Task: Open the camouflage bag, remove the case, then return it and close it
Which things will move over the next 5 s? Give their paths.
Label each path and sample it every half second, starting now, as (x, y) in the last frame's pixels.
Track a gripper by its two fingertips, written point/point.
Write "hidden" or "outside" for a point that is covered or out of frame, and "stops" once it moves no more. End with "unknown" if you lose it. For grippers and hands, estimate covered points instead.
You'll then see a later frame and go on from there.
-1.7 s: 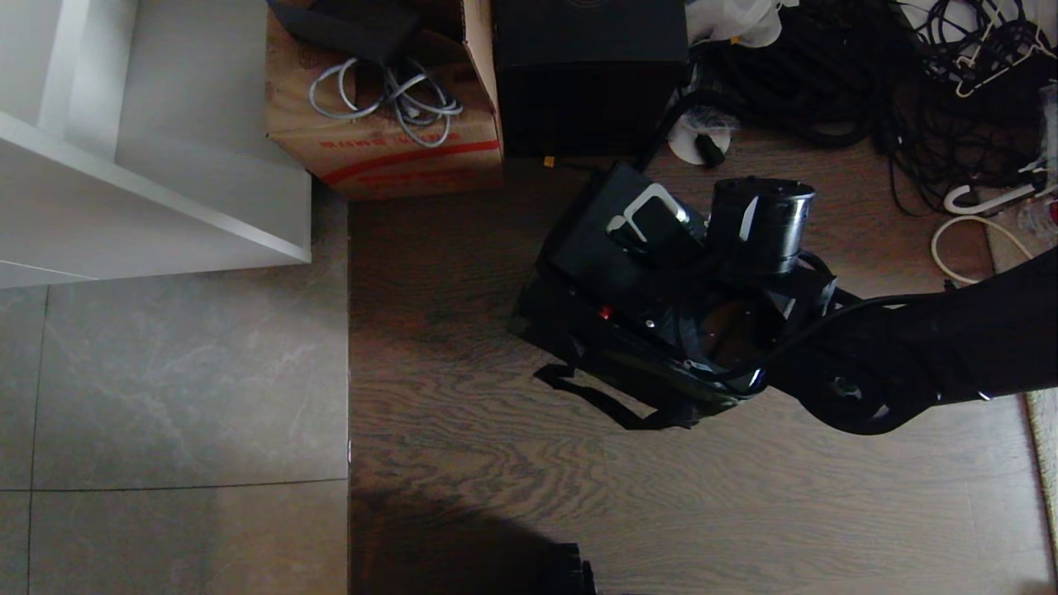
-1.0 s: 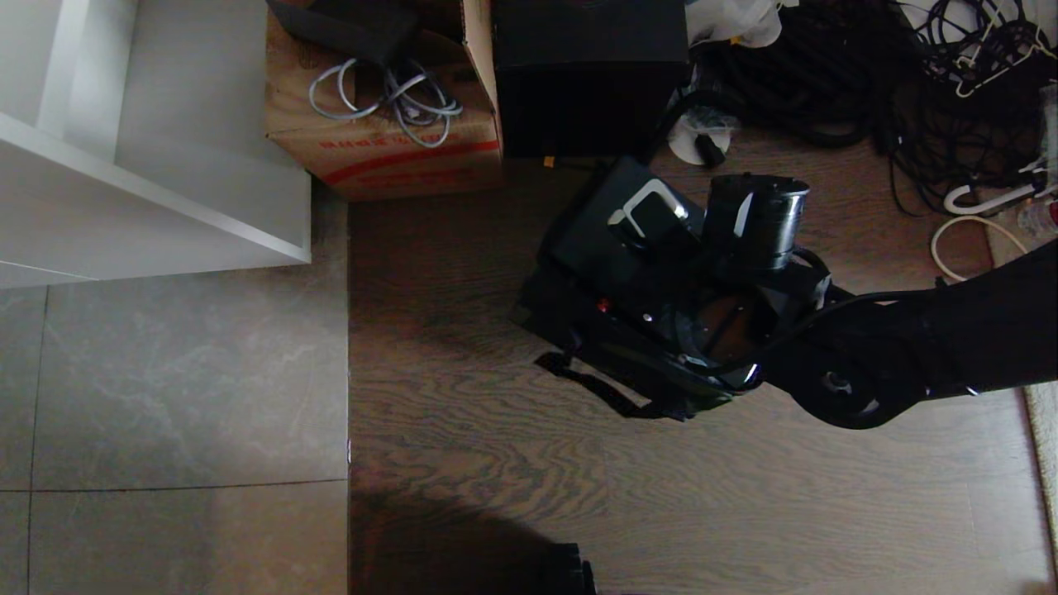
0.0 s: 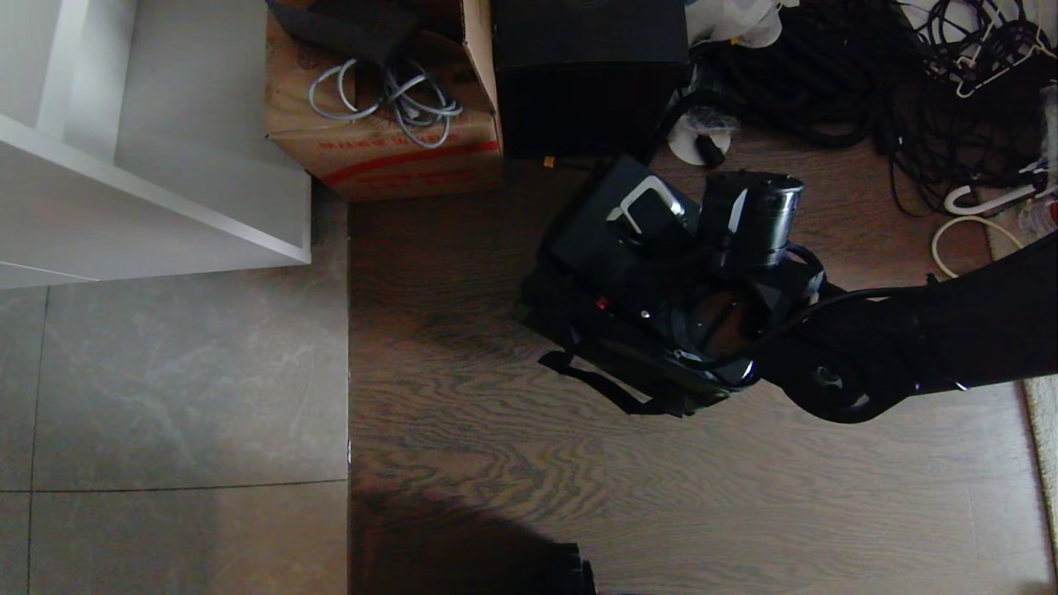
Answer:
black case with handle: (646, 281) (646, 282) (646, 283) (646, 287) (645, 296) (644, 304) (644, 308) (646, 304) stops
robot's right gripper: (701, 215)/(711, 208) (699, 217)/(709, 210) (699, 217)/(708, 210) (700, 219)/(710, 211) (692, 231)/(701, 224) (699, 218)/(709, 210) (691, 241)/(700, 234) stops

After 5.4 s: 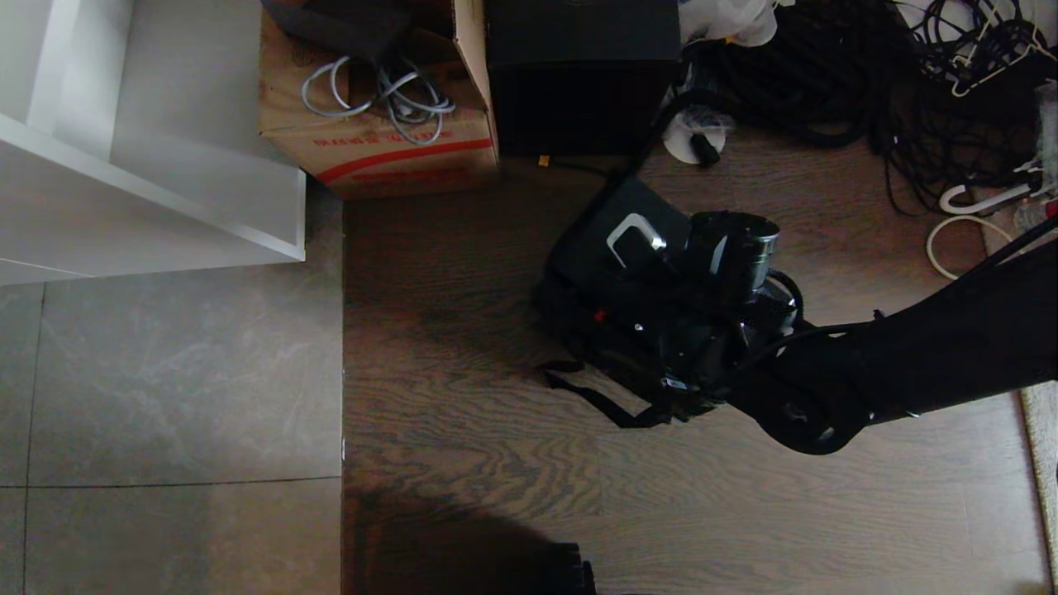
black case with handle: (648, 297) (651, 301) (651, 301) (651, 302) (651, 302) (651, 302) (651, 300) (658, 294) (669, 286) (667, 287) (661, 272)
camouflage bag with strap: (650, 299) (656, 298) (656, 297) (656, 297) (656, 297) (656, 297) (656, 296) (661, 291) (668, 283) (669, 284) (663, 273)
robot's right gripper: (697, 238)/(706, 230) (703, 230)/(704, 229) (704, 231)/(706, 230) (698, 271)/(709, 262) (660, 306)/(702, 274) (642, 331)/(691, 297) (661, 308)/(713, 279) (690, 280)/(745, 255) (710, 275)/(740, 260) (727, 272)/(732, 270) (709, 238)/(716, 234)

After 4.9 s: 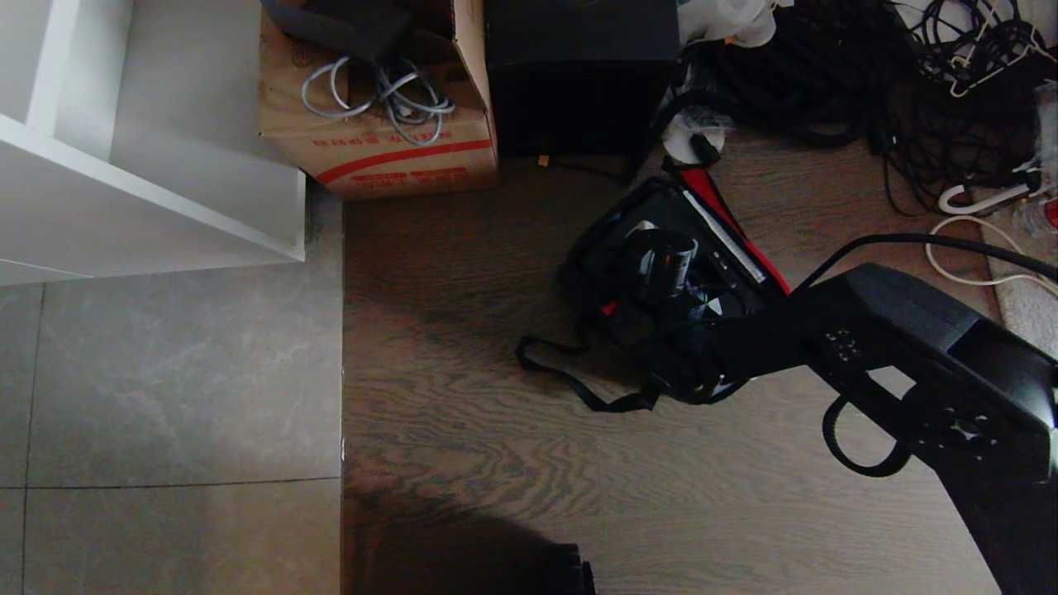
black case with handle: (666, 286) (662, 234) (724, 192) (804, 190) (875, 231) (926, 268) (900, 284) (875, 301) (860, 311) stops
camouflage bag with strap: (668, 283) (658, 253) (668, 253) stops
robot's right gripper: (712, 259)/(719, 256) (740, 149)/(750, 142) (802, 86)/(815, 77) (942, 84)/(957, 76) outside (1054, 217)/outside (986, 249)/(996, 245) (884, 290)/(925, 275) (822, 312)/(883, 290) (865, 292)/(941, 264) (1053, 282)/(1056, 281)

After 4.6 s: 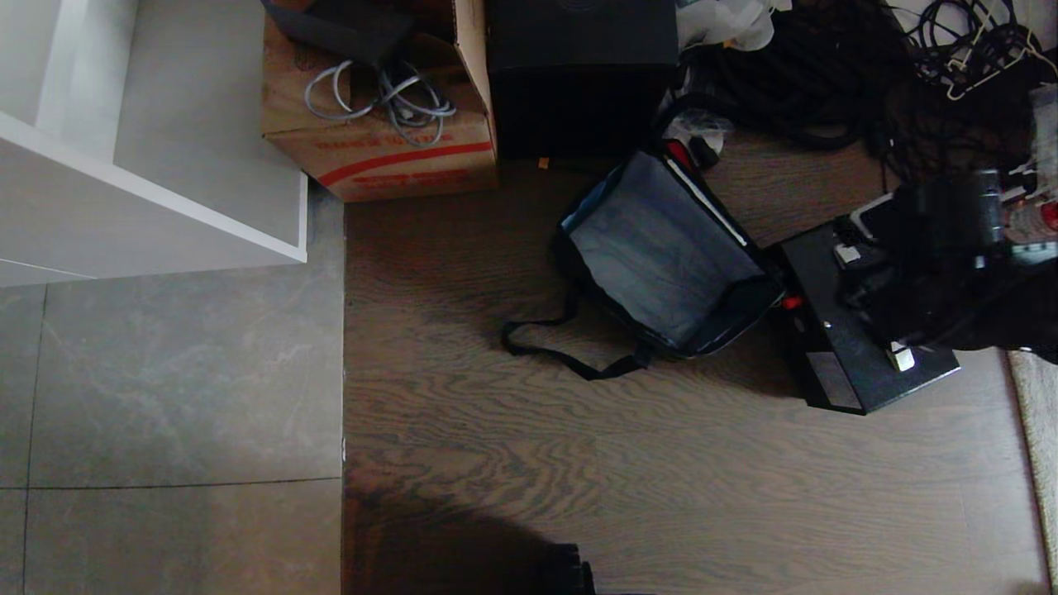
robot's right gripper: (886, 286)/(953, 261) outside outside outside outside stops

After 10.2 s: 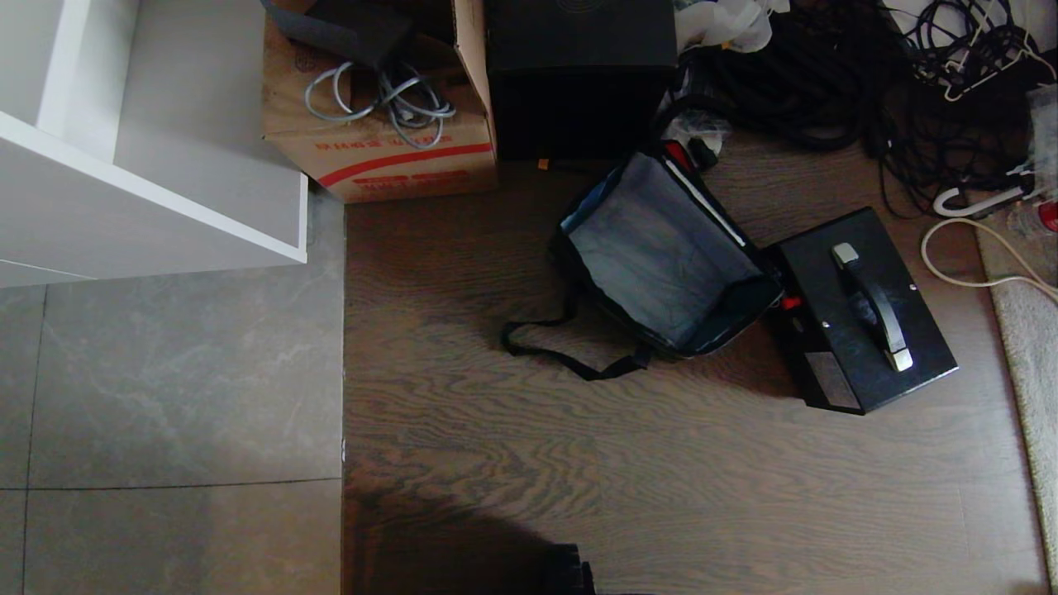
robot's right gripper: outside outside outside outside outside outside outside outside (1037, 323)/(1038, 324) (829, 236)/(830, 237) (783, 248)/(790, 252)

